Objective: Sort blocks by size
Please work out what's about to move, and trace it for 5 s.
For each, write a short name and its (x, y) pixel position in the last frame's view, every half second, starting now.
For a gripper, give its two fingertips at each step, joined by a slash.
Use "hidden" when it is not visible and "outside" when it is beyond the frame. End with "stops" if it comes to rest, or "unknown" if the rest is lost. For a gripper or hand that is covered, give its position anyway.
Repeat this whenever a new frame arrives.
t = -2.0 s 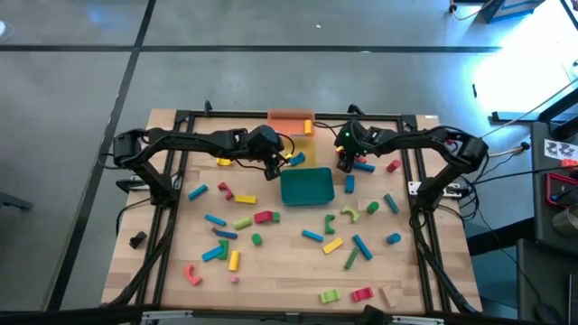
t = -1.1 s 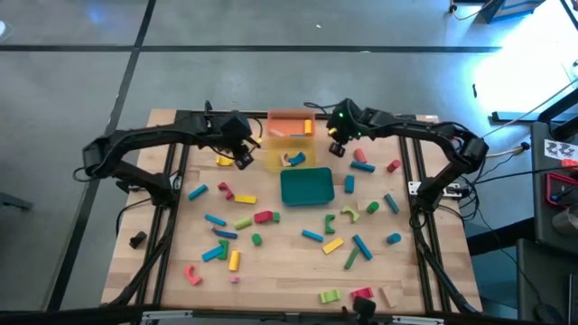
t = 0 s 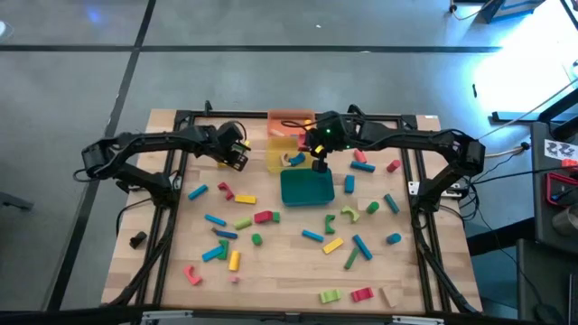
light red arch block: (303, 142) (303, 142) (304, 149) (305, 159) stops
yellow arch block: (224, 161) hidden hidden hidden hidden hidden (250, 136) (275, 142) (272, 161) stops
robot's left gripper: (229, 156)/(236, 159) (230, 159)/(236, 162) (230, 159)/(236, 162) (230, 159)/(236, 162) (230, 162)/(236, 164) (234, 159)/(235, 159) (254, 145)/(255, 145) (277, 149)/(278, 150) (263, 136)/(266, 143) (240, 139)/(240, 146) (238, 143)/(238, 149)
robot's right gripper: (303, 150)/(303, 146) (303, 150)/(303, 146) (302, 152)/(303, 145) (302, 154)/(303, 143) (304, 153)/(305, 142) (322, 146)/(324, 136) (337, 136)/(340, 127) (338, 129)/(341, 121) (336, 131)/(340, 123) (334, 134)/(337, 126) (334, 134)/(337, 126)

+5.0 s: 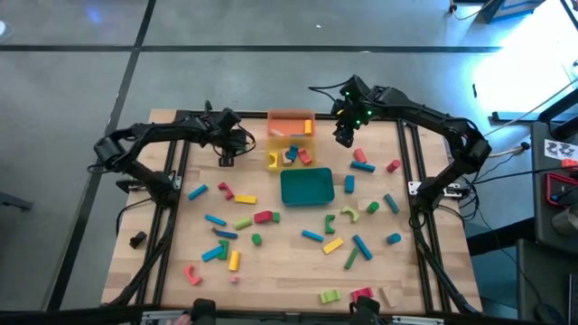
green rectangular block: hidden hidden hidden (289, 167) (293, 172) (300, 180) (306, 188) stops
robot's left gripper: (238, 143)/(238, 149) (238, 146)/(237, 152) (247, 142)/(247, 143) (286, 164)/(286, 166) (296, 171)/(296, 174) (298, 174)/(298, 183) (293, 178)/(292, 186) (292, 178)/(291, 187) (292, 178)/(291, 187) (291, 173)/(290, 182) (271, 154)/(271, 163)
robot's right gripper: (334, 134)/(337, 126) (333, 134)/(336, 126) (348, 149)/(351, 141) (351, 156)/(354, 150) (351, 159)/(357, 153) (348, 167)/(355, 160) (349, 181)/(358, 176) (347, 183)/(357, 180) (343, 182)/(352, 180) (347, 185)/(356, 184) (342, 183)/(348, 180)

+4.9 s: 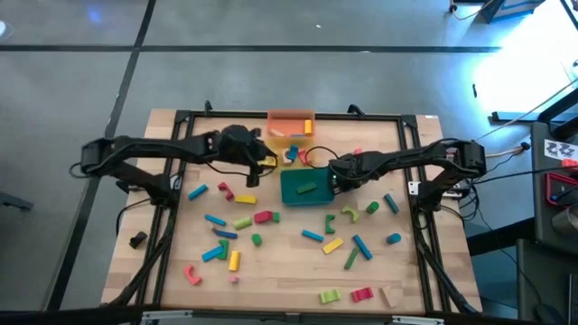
dark red arch block: (226, 190) (226, 190) (226, 190) (226, 190) (226, 190) (226, 191) (226, 191) (227, 191) hidden hidden (288, 162)
robot's left gripper: (276, 156)/(276, 165) (256, 150)/(258, 159) (242, 161)/(245, 168) (224, 172)/(230, 177) (223, 184)/(230, 185) (223, 191)/(231, 191) (226, 192)/(234, 192) (229, 191)/(233, 192) (245, 177)/(246, 178) (271, 149)/(272, 150) (282, 150)/(285, 154)
robot's right gripper: (343, 184)/(349, 182) (342, 162)/(348, 157) (299, 152)/(302, 144) (291, 153)/(295, 143) (291, 155)/(295, 141) (302, 144)/(305, 130) (316, 136)/(319, 121) (347, 134)/(353, 118) (369, 148)/(379, 136) (373, 157)/(385, 148) (385, 157)/(398, 150)

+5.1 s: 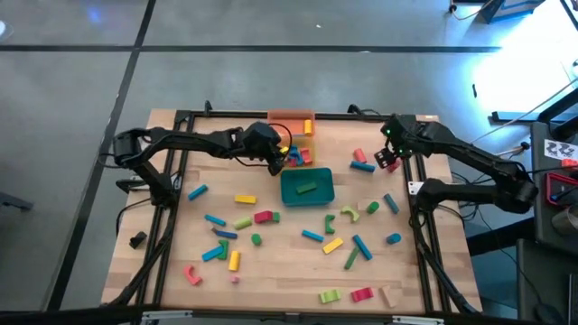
dark red cylinder: (394, 166) (394, 166) (394, 166) (394, 166) (392, 164) hidden (310, 116) (307, 118) (303, 122) (299, 126) (298, 126)
robot's left gripper: (282, 150)/(285, 155) (281, 150)/(285, 156) (281, 150)/(285, 157) (281, 150)/(285, 157) (281, 149)/(284, 156) (269, 145)/(272, 152) (233, 154)/(237, 160) (238, 171)/(241, 178) (246, 200)/(247, 208) (253, 221)/(253, 230) (255, 228)/(254, 237)
robot's right gripper: (387, 156)/(400, 150) (387, 162)/(400, 156) (388, 166)/(400, 159) (389, 169)/(400, 162) (392, 168)/(397, 165) (372, 143)/(378, 140) (323, 115)/(327, 112) (298, 120)/(302, 117) stops

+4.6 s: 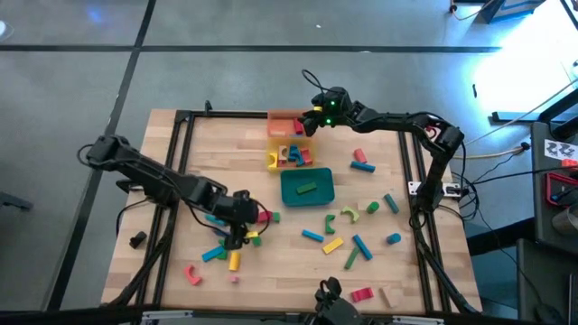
green cylinder: (256, 239) (256, 239) (256, 239) (256, 239) hidden hidden (274, 218) hidden hidden hidden hidden
robot's left gripper: (254, 224)/(253, 233) (255, 228)/(254, 237) (255, 228)/(255, 237) (255, 226)/(255, 239) (258, 231)/(257, 244) (261, 234)/(259, 244) (270, 226)/(270, 233) (291, 157)/(292, 164) (283, 111)/(287, 118) stops
robot's right gripper: (298, 119)/(303, 115) (298, 120)/(303, 115) (298, 120)/(303, 115) (298, 119)/(303, 115) (298, 120)/(303, 115) (298, 117)/(302, 112) (329, 102)/(333, 94) (358, 99)/(364, 92) (364, 121)/(371, 117) (362, 146)/(369, 141) (355, 160)/(362, 155)

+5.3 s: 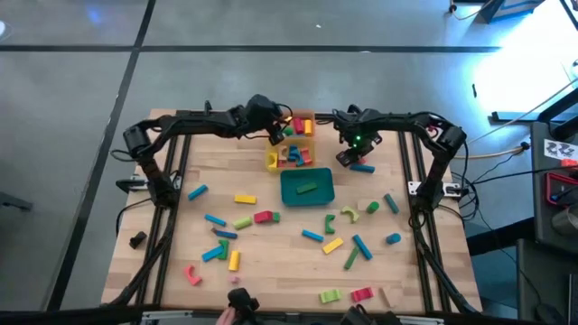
light red cylinder: (359, 156) (336, 140) (313, 123) (294, 117) (283, 127) stops
yellow rectangular block: (245, 199) (245, 199) (245, 199) (245, 199) (245, 199) (245, 199) (245, 199) (261, 187) (285, 179) (296, 184) (298, 194)
robot's left gripper: (278, 113)/(282, 121) (249, 125)/(254, 133) (241, 162)/(242, 170) (239, 183)/(239, 192) (247, 193)/(246, 201) (244, 195)/(244, 204) (242, 198)/(242, 205) (259, 186)/(259, 191) (285, 175)/(285, 182) (298, 172)/(298, 183) (274, 166)/(274, 178)
robot's right gripper: (354, 162)/(360, 157) (337, 137)/(342, 134) (299, 114)/(303, 111) (295, 119)/(301, 113) (302, 114)/(308, 107) (328, 114)/(333, 106) (360, 139)/(366, 130) (366, 170)/(372, 161) (365, 168)/(371, 160) (361, 167)/(367, 159) (358, 170)/(363, 162)

